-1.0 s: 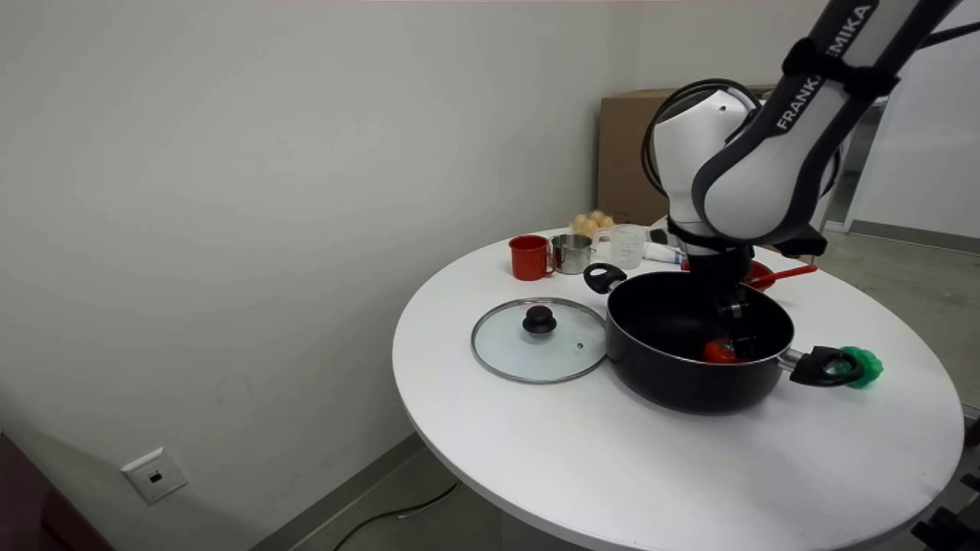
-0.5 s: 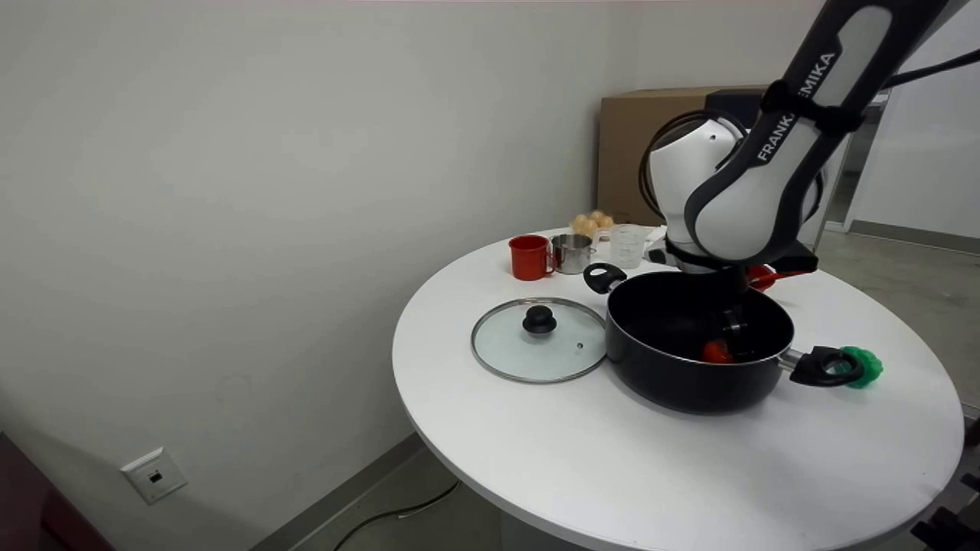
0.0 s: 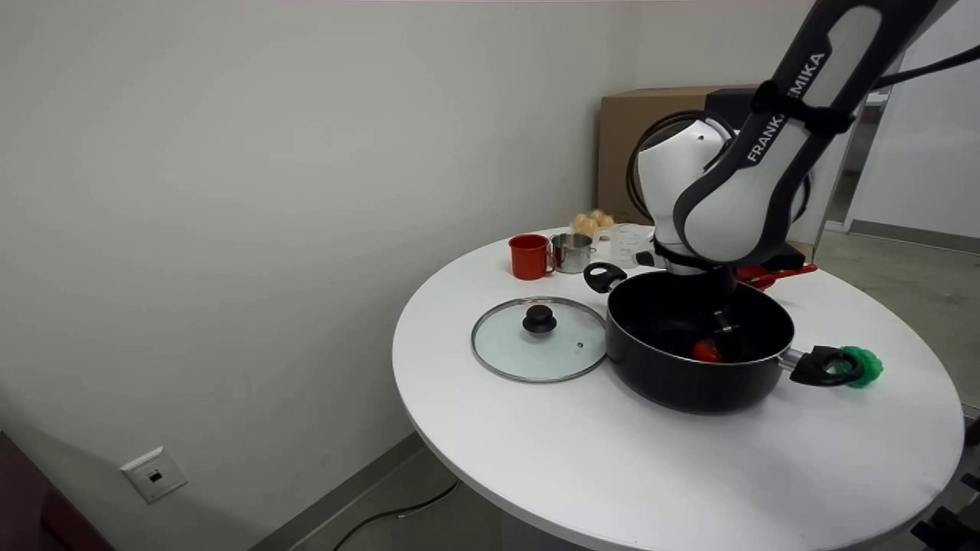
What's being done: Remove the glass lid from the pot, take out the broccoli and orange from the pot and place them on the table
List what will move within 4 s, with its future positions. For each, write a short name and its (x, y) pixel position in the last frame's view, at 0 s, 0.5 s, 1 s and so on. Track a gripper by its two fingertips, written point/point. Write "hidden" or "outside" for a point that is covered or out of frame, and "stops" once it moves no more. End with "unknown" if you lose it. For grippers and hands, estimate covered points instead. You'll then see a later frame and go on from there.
orange toy fruit: (709, 354) (735, 321) (762, 289) (781, 280) (786, 317) (786, 324) stops
gripper: (718, 347)/(732, 370) (711, 298)/(724, 320) (744, 252)/(755, 272) (800, 276)/(809, 296) (786, 308)/(793, 328) (786, 315)/(796, 339) (767, 293)/(779, 322) (737, 245)/(748, 272) (702, 222)/(691, 245)

